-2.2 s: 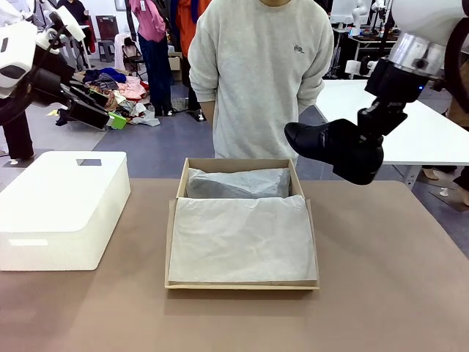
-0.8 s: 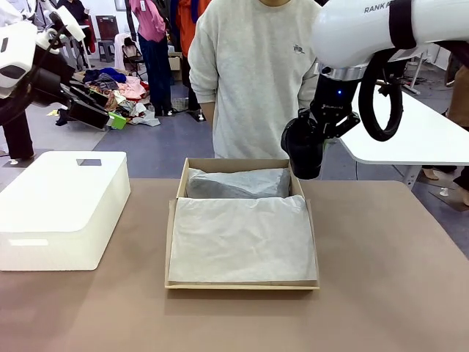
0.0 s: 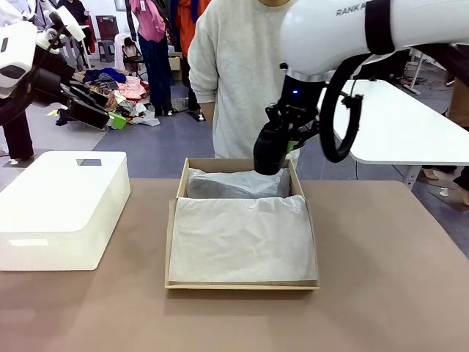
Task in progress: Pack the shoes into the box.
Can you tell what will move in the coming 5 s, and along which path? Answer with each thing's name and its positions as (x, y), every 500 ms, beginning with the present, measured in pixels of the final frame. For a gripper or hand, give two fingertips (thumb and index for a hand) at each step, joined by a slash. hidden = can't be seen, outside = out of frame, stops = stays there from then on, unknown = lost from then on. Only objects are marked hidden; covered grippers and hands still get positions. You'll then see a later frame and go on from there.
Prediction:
black leather boot: (273, 147) (250, 148) (251, 150) (251, 153) (245, 159) (240, 163) (238, 172) (238, 180) (238, 185) (239, 190) (239, 195)
robot's right gripper: (286, 151)/(284, 150) (256, 152)/(255, 151) (244, 153)/(243, 152) (243, 155)/(242, 154) (226, 166)/(226, 165) (219, 169)/(219, 168) (217, 178)/(217, 177) (218, 185)/(218, 184) (217, 189)/(217, 188) (217, 194)/(217, 187) (216, 189)/(216, 172)

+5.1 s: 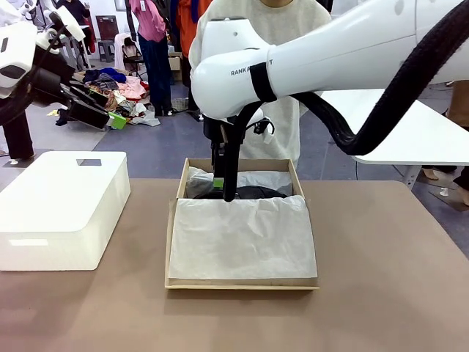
hand on the left: outside outside outside outside (200, 162)/(191, 174) (213, 176)/(204, 185) (229, 194)/(221, 201) (227, 196)/(219, 203) (225, 198)/(216, 205) (210, 216)/(199, 236) (230, 246)/(213, 277)
hand on the right: outside outside outside outside (289, 165)/(293, 175) (290, 165)/(294, 175) (291, 164)/(294, 174) (290, 163)/(293, 173) (289, 163)/(292, 172) (286, 165)/(290, 175) (278, 161)/(282, 173)
robot's right gripper: (216, 187)/(216, 168) (218, 185)/(218, 163) (221, 184)/(218, 163) (275, 162)/(251, 147) (328, 148)/(288, 146) (339, 149)/(301, 154) (338, 149)/(300, 154) (348, 142)/(320, 152) (349, 154)/(340, 163) (349, 175)/(348, 178) (349, 179)/(349, 179)

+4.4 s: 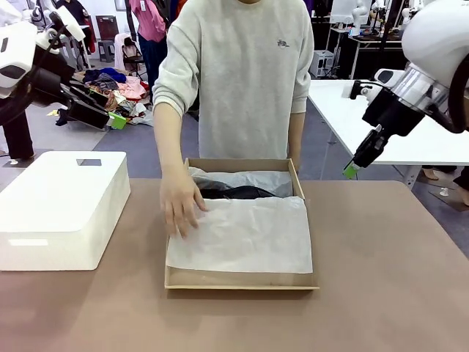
white tissue paper: (240, 234) (240, 234) (238, 213) (234, 187) (233, 169) (240, 184) stops
hand on the left: (206, 210)/(196, 227) (226, 240)/(210, 269) (227, 210)/(215, 233) (223, 165)/(219, 178) (221, 135)/(222, 141) (228, 160)/(220, 172) (229, 146)/(218, 156) (225, 115)/(222, 122) (210, 147)/(207, 153) outside outside
hand on the right: (288, 166)/(292, 175) (280, 162)/(284, 173) (267, 153)/(270, 164) (253, 144)/(255, 153) (245, 142)/(247, 150) (261, 165)/(264, 176) (265, 139)/(272, 159) (294, 126)/(299, 133) (294, 159)/(295, 166) outside outside
robot's right gripper: (349, 173)/(347, 177) (349, 179)/(349, 179) (350, 179)/(350, 179) (344, 183)/(344, 183) (340, 195)/(340, 195) (331, 200)/(331, 200) (329, 204)/(329, 204) (328, 205)/(328, 205) (324, 217)/(324, 217) (314, 224)/(314, 224) (309, 229)/(309, 229)

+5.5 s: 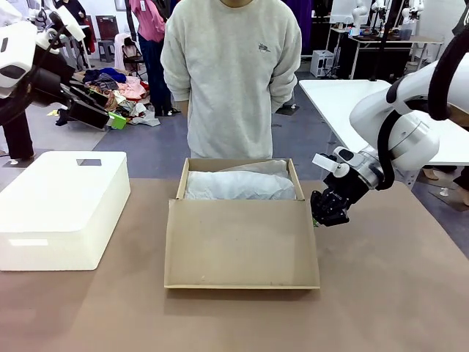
cardboard shoe box with hinged lid: (241, 223) (241, 221) (241, 213) (240, 201) (240, 195) stops
hand on the left: outside outside outside outside outside outside outside outside outside (188, 158)/(185, 168) (186, 168)/(182, 177)
robot's left gripper: (123, 124)/(107, 104) (123, 124)/(107, 104) (123, 124)/(107, 104) (123, 124)/(107, 104) (123, 124)/(107, 104) (123, 124)/(107, 104) (123, 124)/(107, 104) (123, 124)/(107, 104) (123, 124)/(107, 104) (123, 124)/(107, 104) (136, 116)/(122, 103)
robot's right gripper: (306, 232)/(306, 232) (305, 231)/(305, 231) (304, 219)/(304, 219) (305, 209)/(305, 209) (303, 197)/(304, 197) (303, 182)/(303, 182) (303, 175)/(303, 176) (303, 177)/(303, 177) (305, 174)/(305, 174) (315, 166)/(316, 168) (322, 166)/(328, 175)

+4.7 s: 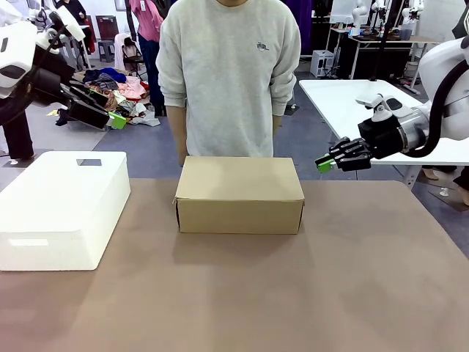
hand on the left: (188, 158)/(185, 168) (185, 174)/(180, 183) stops
robot's left gripper: (123, 124)/(107, 104) (153, 113)/(142, 104) (172, 118)/(171, 117) (179, 126)/(179, 126) (179, 126)/(178, 126) (185, 134)/(185, 134) (206, 138)/(205, 138) (216, 147)/(215, 147) (229, 148)/(229, 148) (238, 154)/(238, 154) (241, 160)/(241, 160)
robot's right gripper: (317, 166)/(320, 170) (325, 167)/(332, 178) (335, 164)/(338, 181) (336, 160)/(334, 178) (338, 160)/(336, 178) (338, 154)/(330, 169) (351, 146)/(337, 164) (357, 135)/(338, 158) (357, 131)/(337, 154) stops

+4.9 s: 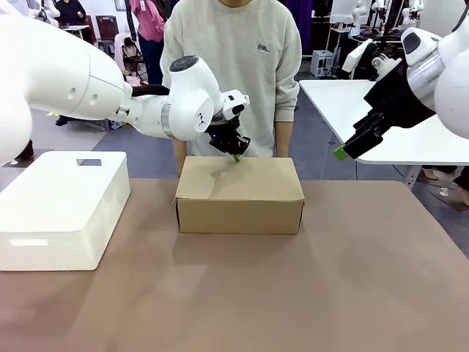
cardboard shoe box with hinged lid: (240, 195) (240, 195) (240, 195) (240, 195) (240, 195) (240, 195) (240, 195) (240, 195) (240, 195) (294, 162) (361, 130)
hand on the left: (187, 171)/(183, 181) (187, 171)/(183, 181) (187, 171)/(183, 181) (187, 171)/(183, 181) (187, 171)/(183, 181) (186, 171)/(183, 182) (183, 164)/(178, 176) (179, 155)/(173, 169) (183, 161)/(177, 180) (232, 139)/(239, 166) (318, 104)/(320, 122)
hand on the right: outside outside outside outside outside outside outside (303, 151)/(317, 162) (295, 159)/(306, 176) (328, 122)/(336, 140) (361, 120)/(377, 135)
robot's left gripper: (241, 160)/(240, 159) (241, 160)/(241, 160) (234, 145)/(233, 145) (234, 145)/(234, 145) (234, 145)/(234, 145) (217, 151)/(215, 151) (195, 155)/(178, 148) (185, 162)/(159, 149) (172, 158)/(145, 146) stops

